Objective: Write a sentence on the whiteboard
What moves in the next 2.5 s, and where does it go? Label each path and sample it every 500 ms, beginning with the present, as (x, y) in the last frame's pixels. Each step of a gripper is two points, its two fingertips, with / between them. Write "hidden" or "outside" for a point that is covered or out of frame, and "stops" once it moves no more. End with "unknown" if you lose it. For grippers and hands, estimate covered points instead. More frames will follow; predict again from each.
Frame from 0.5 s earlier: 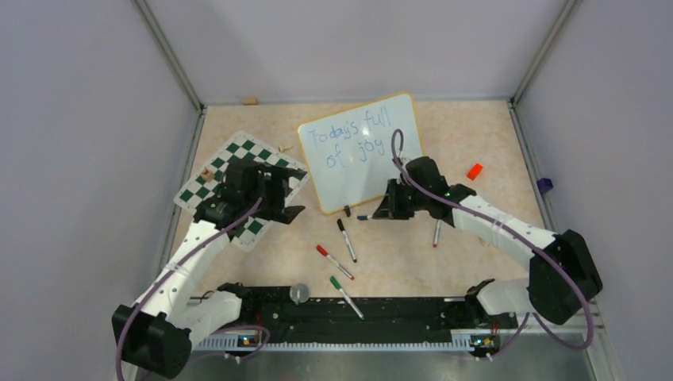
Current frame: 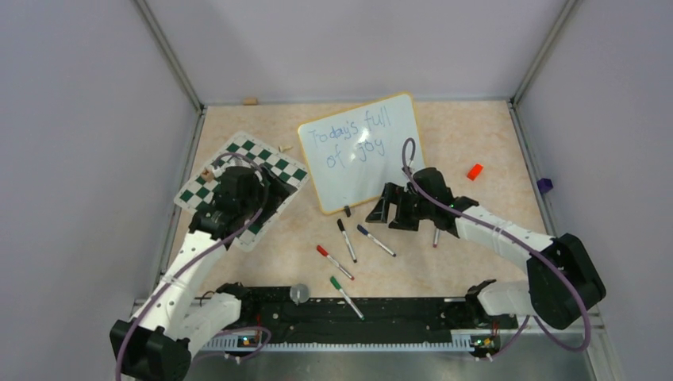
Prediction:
robot's left gripper: (275, 209)/(294, 189) (260, 207)/(286, 200) (242, 196)/(270, 191) (239, 186)/(265, 184) (231, 185)/(259, 182) (230, 182)/(258, 179)
robot's right gripper: (368, 218)/(388, 224) (402, 199)/(429, 204) (455, 191)/(481, 198) (451, 186)/(478, 190) (448, 179)/(478, 182) (448, 178)/(478, 180)

